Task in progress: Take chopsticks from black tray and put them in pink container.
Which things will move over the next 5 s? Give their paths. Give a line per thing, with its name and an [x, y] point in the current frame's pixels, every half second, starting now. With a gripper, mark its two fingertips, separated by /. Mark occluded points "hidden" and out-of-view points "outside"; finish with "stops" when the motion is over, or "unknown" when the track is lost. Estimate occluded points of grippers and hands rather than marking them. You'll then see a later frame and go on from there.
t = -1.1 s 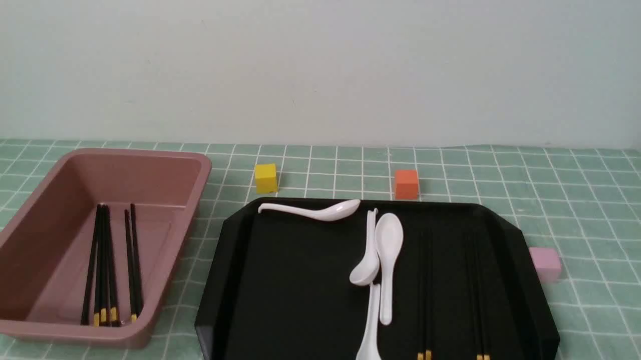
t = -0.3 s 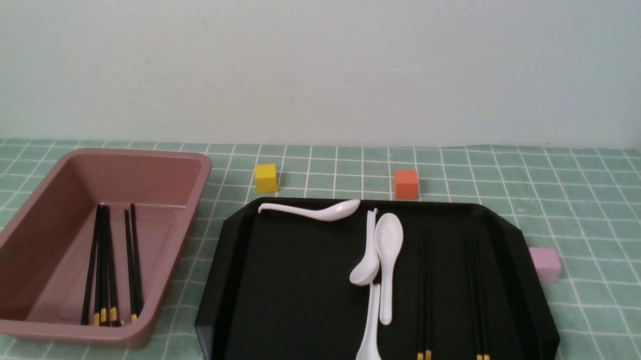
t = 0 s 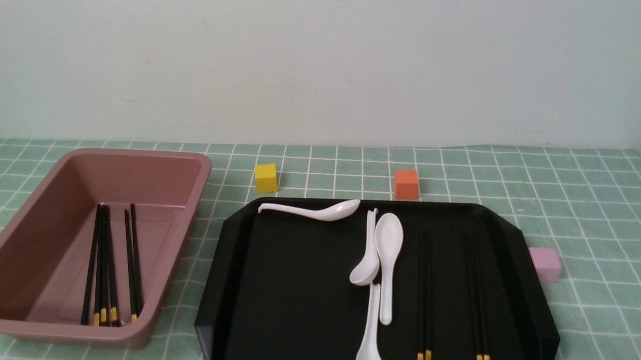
pair of black chopsticks with gold ends: [425, 296] [425, 296] [425, 296] [425, 296] [425, 296] [425, 296] [430, 298] [419, 252] [206, 208] [93, 209] [107, 262]
robot's right gripper: outside outside outside [540, 296]/[541, 296] [439, 311]/[442, 311] [422, 304]/[455, 305] [431, 313]/[446, 314] [438, 272]/[452, 271] [183, 192]/[197, 191] [115, 217]/[140, 214] [185, 128]/[191, 127]

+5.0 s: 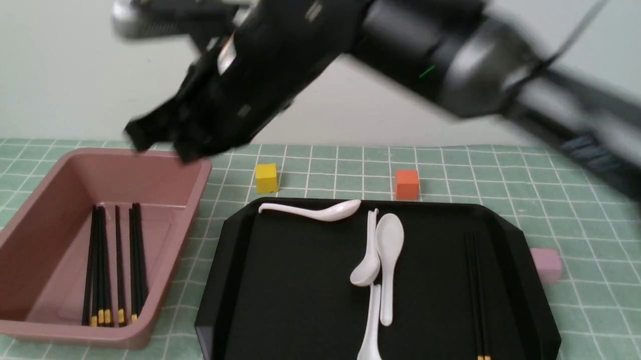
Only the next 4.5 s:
robot's right gripper: [198, 115]/[202, 114] outside outside outside outside outside outside outside stops

